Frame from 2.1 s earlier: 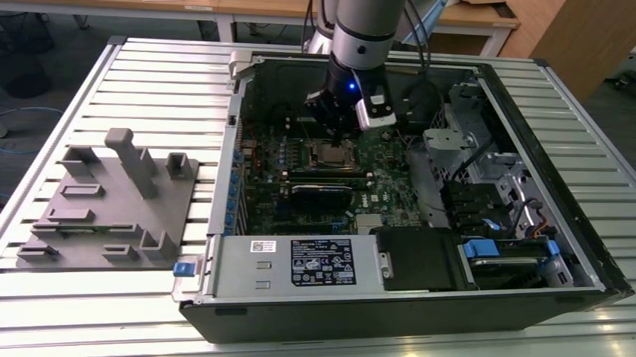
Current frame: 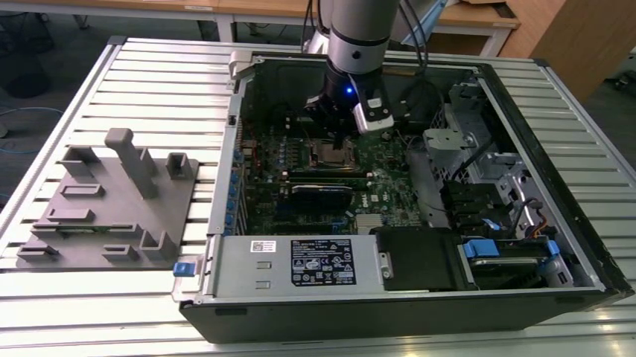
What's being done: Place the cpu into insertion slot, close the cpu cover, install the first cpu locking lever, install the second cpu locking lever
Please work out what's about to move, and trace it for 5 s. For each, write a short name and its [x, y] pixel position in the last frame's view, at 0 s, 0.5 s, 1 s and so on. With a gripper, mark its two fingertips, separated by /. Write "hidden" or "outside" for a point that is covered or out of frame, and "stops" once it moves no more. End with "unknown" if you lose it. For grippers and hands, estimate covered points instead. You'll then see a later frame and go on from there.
gripper: [338, 152]/[338, 152] [336, 152]/[336, 152] [333, 153]/[333, 152] [330, 153]/[330, 153] [327, 153]/[327, 153] [327, 154]/[327, 154] stops

